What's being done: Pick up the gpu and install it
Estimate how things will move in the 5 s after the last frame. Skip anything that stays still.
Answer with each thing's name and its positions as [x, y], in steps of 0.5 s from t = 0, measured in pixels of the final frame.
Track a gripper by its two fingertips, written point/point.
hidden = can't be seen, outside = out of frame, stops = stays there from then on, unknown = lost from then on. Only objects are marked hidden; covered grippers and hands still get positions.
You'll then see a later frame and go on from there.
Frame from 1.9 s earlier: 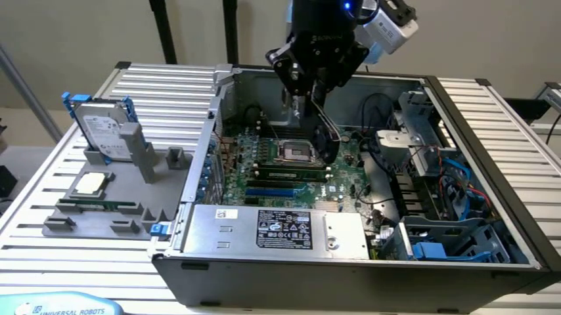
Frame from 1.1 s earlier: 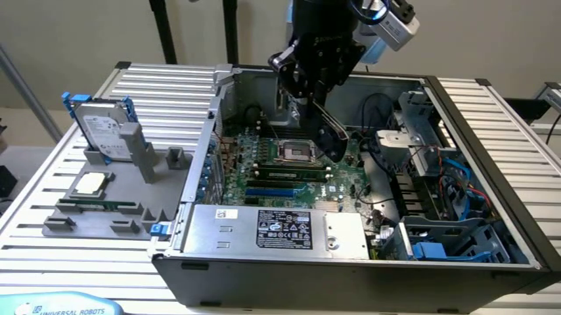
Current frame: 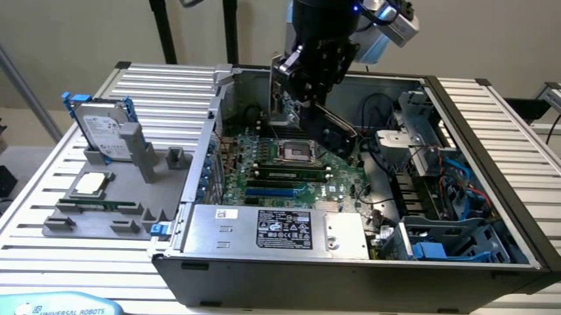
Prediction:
black graphics card: [312, 119] [312, 119] [312, 119] [312, 119] [311, 119] [310, 120] [308, 121] [306, 124] [303, 128] [300, 131] [296, 136]
gripper: [315, 112]/[307, 117] [315, 113]/[308, 118] [315, 114]/[309, 119] [314, 114]/[308, 120] [312, 113]/[308, 120] [311, 114]/[308, 120] [310, 115]/[308, 122] [309, 117]/[307, 124] [307, 121]/[305, 129] [302, 126]/[301, 133] [295, 130]/[294, 138]

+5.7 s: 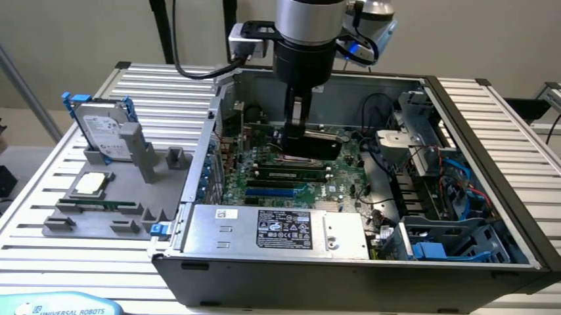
black graphics card: [291, 142] [289, 147] [287, 152] [283, 158] [279, 164] [276, 166] [272, 169] [267, 174] stops
gripper: [293, 137]/[292, 144] [291, 142]/[291, 149] [289, 148]/[289, 156] [288, 154]/[288, 162] [282, 158]/[282, 166] [278, 161]/[278, 169] [276, 163]/[276, 171] [272, 169]/[272, 177] stops

